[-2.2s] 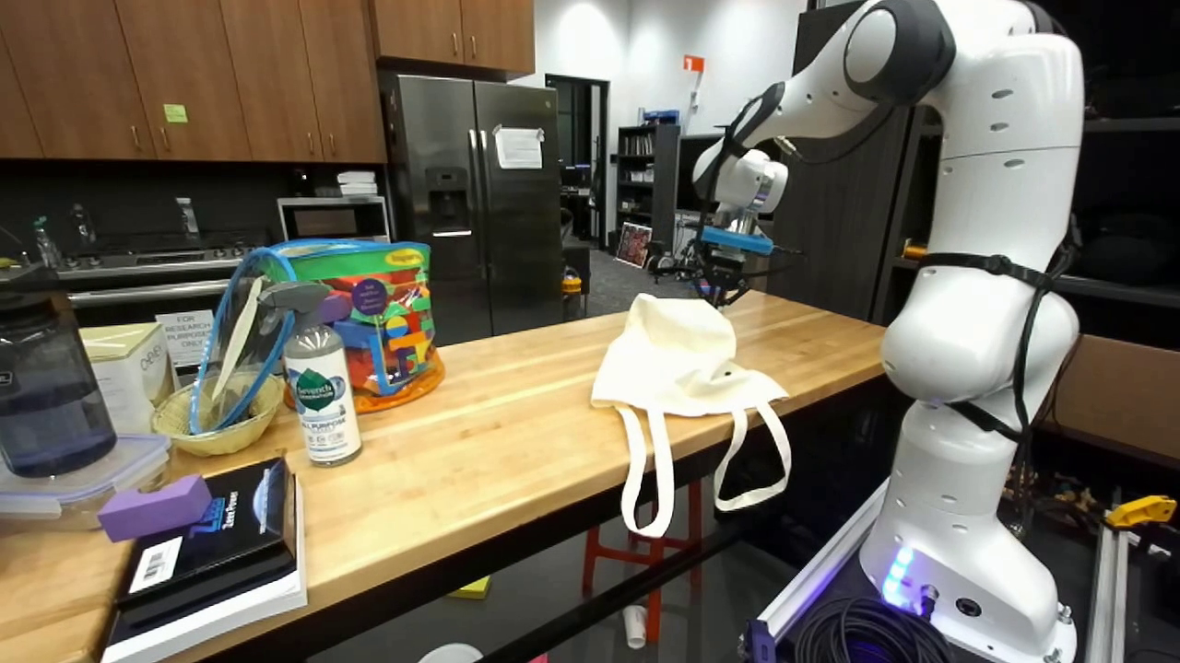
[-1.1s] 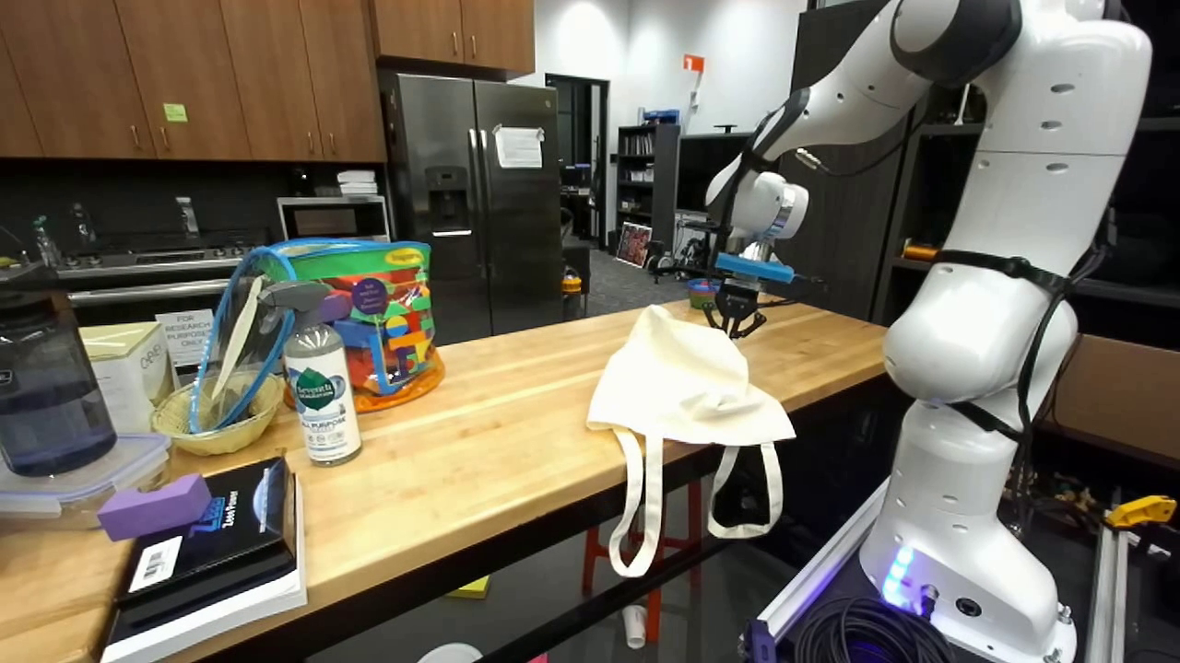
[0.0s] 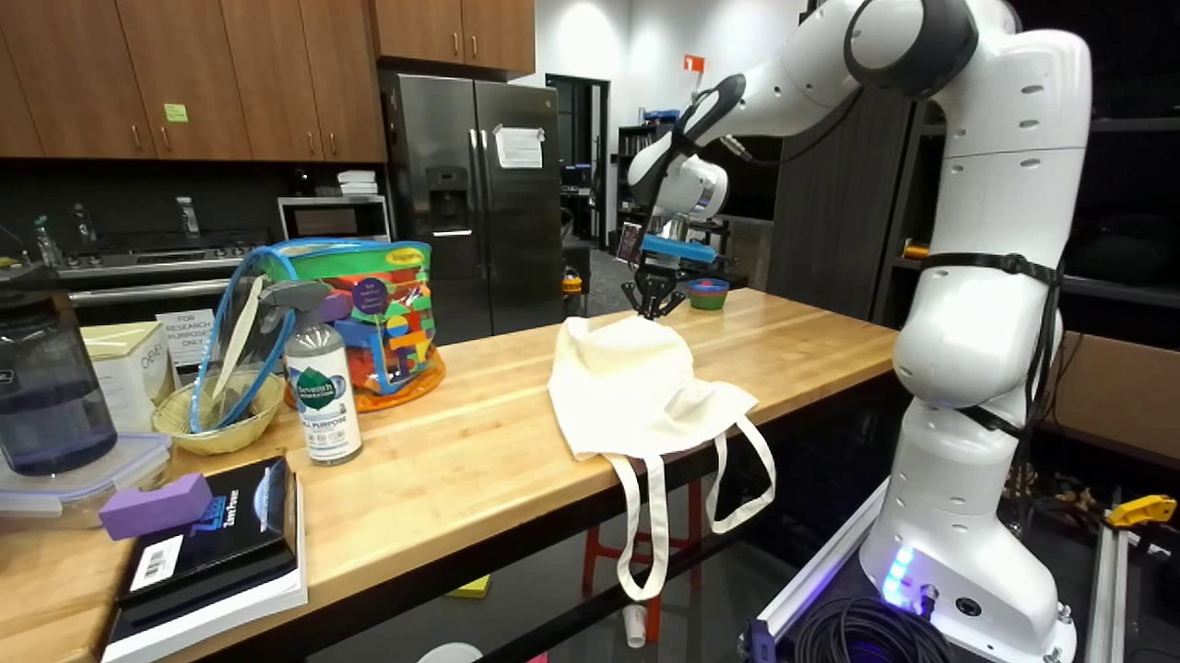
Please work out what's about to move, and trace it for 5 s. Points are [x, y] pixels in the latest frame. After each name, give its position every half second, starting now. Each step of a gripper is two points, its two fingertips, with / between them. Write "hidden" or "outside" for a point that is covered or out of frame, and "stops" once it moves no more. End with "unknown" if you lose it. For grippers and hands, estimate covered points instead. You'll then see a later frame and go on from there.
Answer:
cream canvas tote bag: [643, 407] [642, 401] [640, 396] [638, 390] [635, 386] [633, 382] [630, 370] [650, 346] [686, 331] [721, 334] [717, 339]
gripper: [647, 337]/[645, 336] [631, 320]/[629, 319] [631, 321]/[629, 321] [631, 321]/[629, 321] [631, 321]/[629, 321] [631, 321]/[629, 321] [617, 301]/[616, 301] [650, 282]/[648, 282] [705, 281]/[704, 280] [749, 287]/[747, 286] [732, 295]/[730, 294]

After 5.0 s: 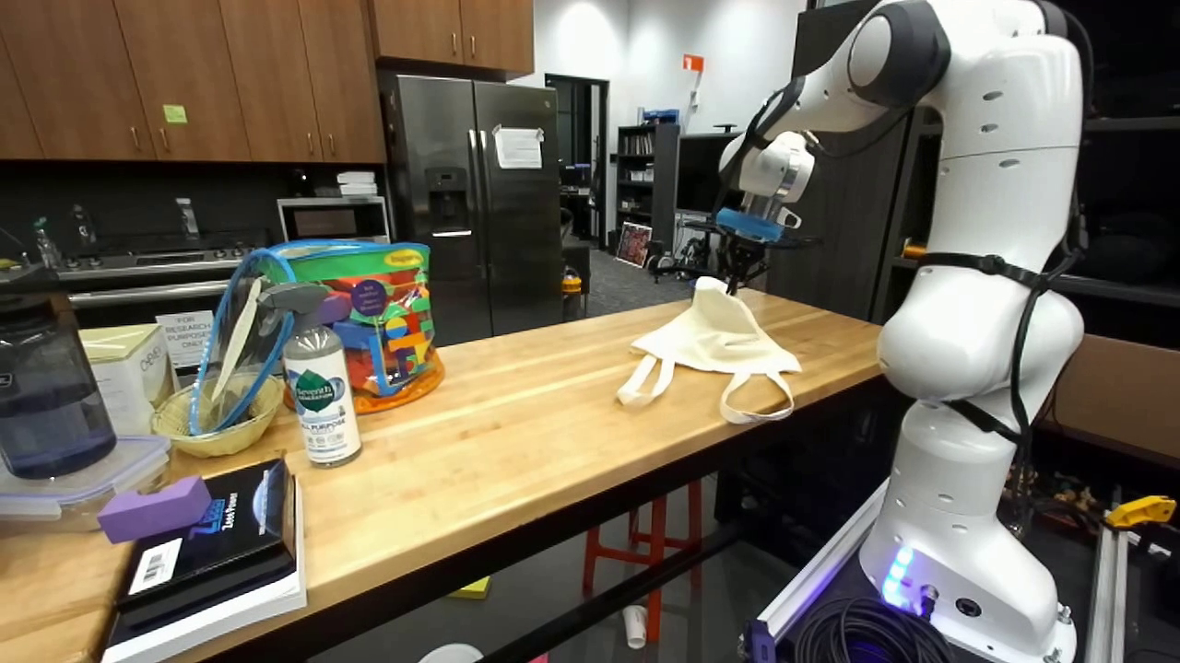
cream canvas tote bag: [717, 339] [681, 351] [638, 353] [603, 362] [589, 359] [606, 346] [624, 333] [646, 333] [669, 339] [677, 348] [675, 361]
gripper: [732, 295]/[730, 294] [682, 294]/[680, 293] [625, 282]/[623, 282] [577, 287]/[575, 286] [573, 280]/[571, 280] [598, 268]/[596, 268] [629, 262]/[627, 261] [670, 260]/[668, 259] [686, 261]/[684, 261] [704, 292]/[702, 292] [692, 313]/[690, 312]

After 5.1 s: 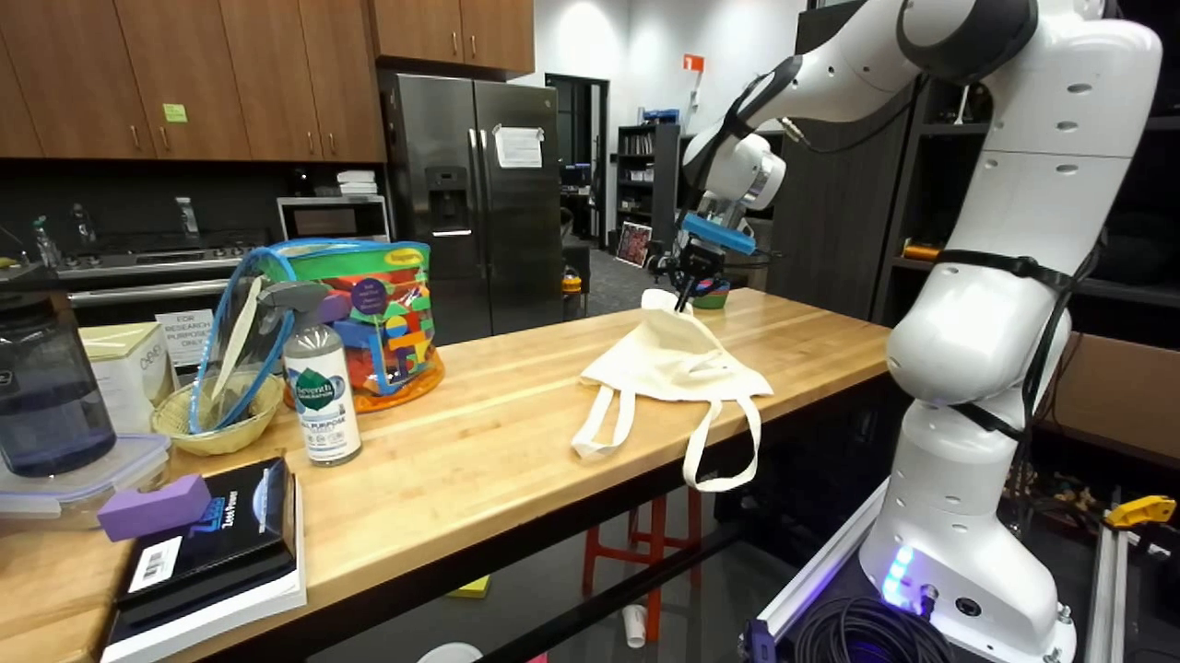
cream canvas tote bag: [675, 365] [633, 377] [630, 368] [631, 358] [663, 347] [673, 347] [675, 351] [678, 355] [648, 367] [623, 368] [646, 349]
gripper: [680, 313]/[678, 312] [620, 309]/[618, 308] [600, 300]/[598, 299] [639, 285]/[637, 284] [680, 284]/[678, 283] [706, 288]/[704, 287] [712, 297]/[710, 296] [683, 301]/[681, 300] [637, 305]/[635, 305] [607, 292]/[605, 291] [640, 266]/[638, 265]

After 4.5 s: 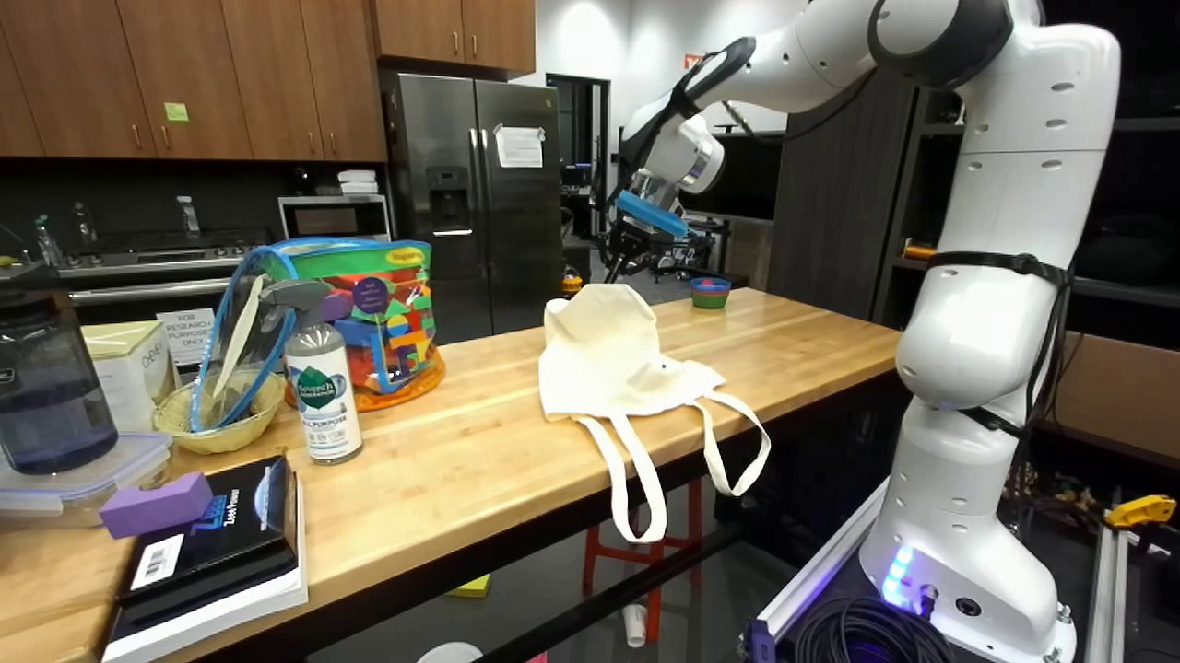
cream canvas tote bag: [621, 368] [648, 347] [672, 328] [698, 318] [738, 312] [748, 303] [680, 295] [598, 309] [583, 338] [602, 348] [637, 343]
gripper: [607, 290]/[605, 289] [643, 264]/[641, 263] [677, 249]/[675, 248] [700, 234]/[698, 233] [754, 225]/[753, 224] [750, 209]/[749, 207] [661, 190]/[659, 189] [587, 206]/[585, 205] [571, 261]/[569, 261] [595, 290]/[593, 290] [656, 299]/[654, 299]

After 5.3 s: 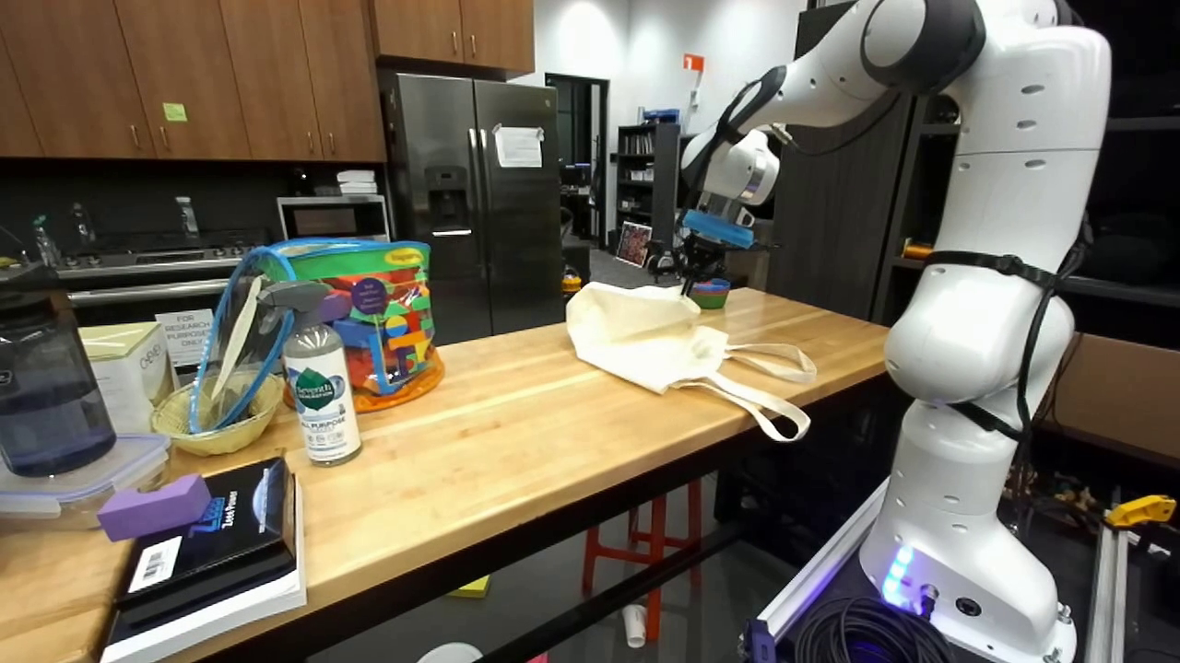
cream canvas tote bag: [656, 341] [699, 338] [741, 335] [772, 330] [789, 324] [732, 289] [630, 290] [578, 324] [595, 338] [623, 342] [666, 339]
gripper: [686, 296]/[684, 296] [727, 289]/[726, 288] [765, 281]/[763, 280] [804, 275]/[802, 274] [782, 240]/[781, 239] [700, 185]/[698, 184] [616, 181]/[614, 180] [566, 241]/[564, 241] [599, 284]/[597, 283] [656, 308]/[654, 308] [707, 310]/[705, 309]

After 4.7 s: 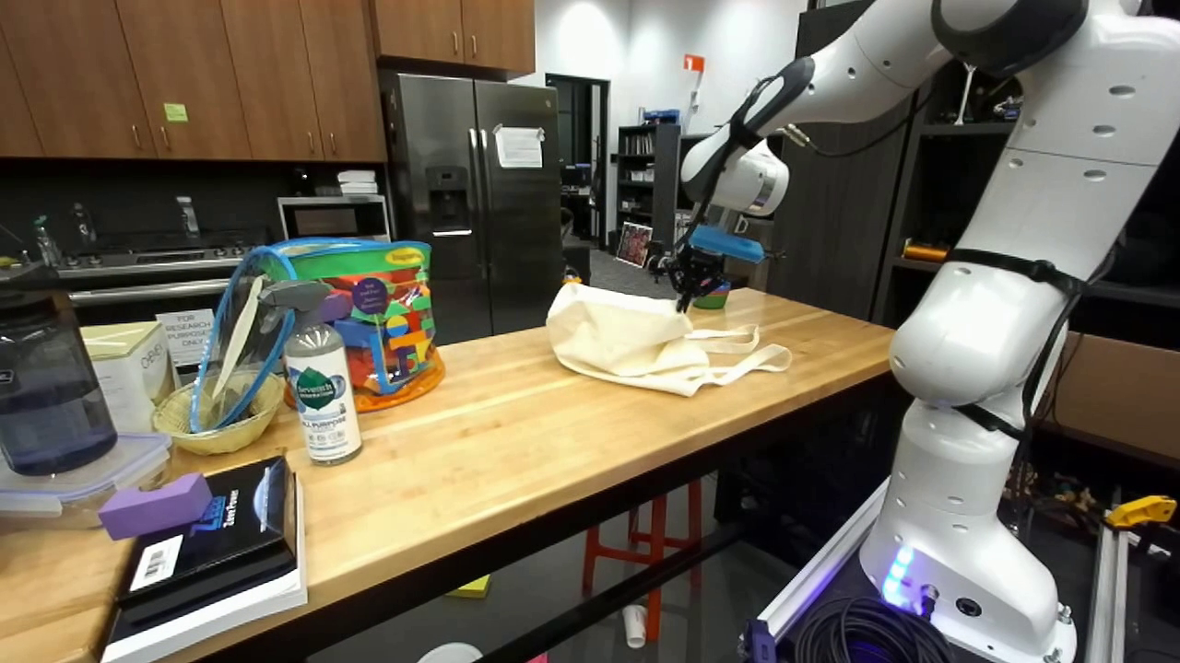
cream canvas tote bag: [642, 343] [687, 336] [707, 329] [726, 322] [707, 318] [672, 317] [638, 322] [615, 331] [614, 340] [623, 343] [629, 343]
gripper: [681, 313]/[679, 312] [729, 305]/[727, 304] [762, 293]/[760, 292] [756, 273]/[755, 272] [696, 258]/[694, 257] [646, 250]/[645, 249] [605, 253]/[603, 253] [580, 266]/[578, 265] [592, 291]/[590, 290] [627, 300]/[626, 299] [633, 301]/[631, 300]

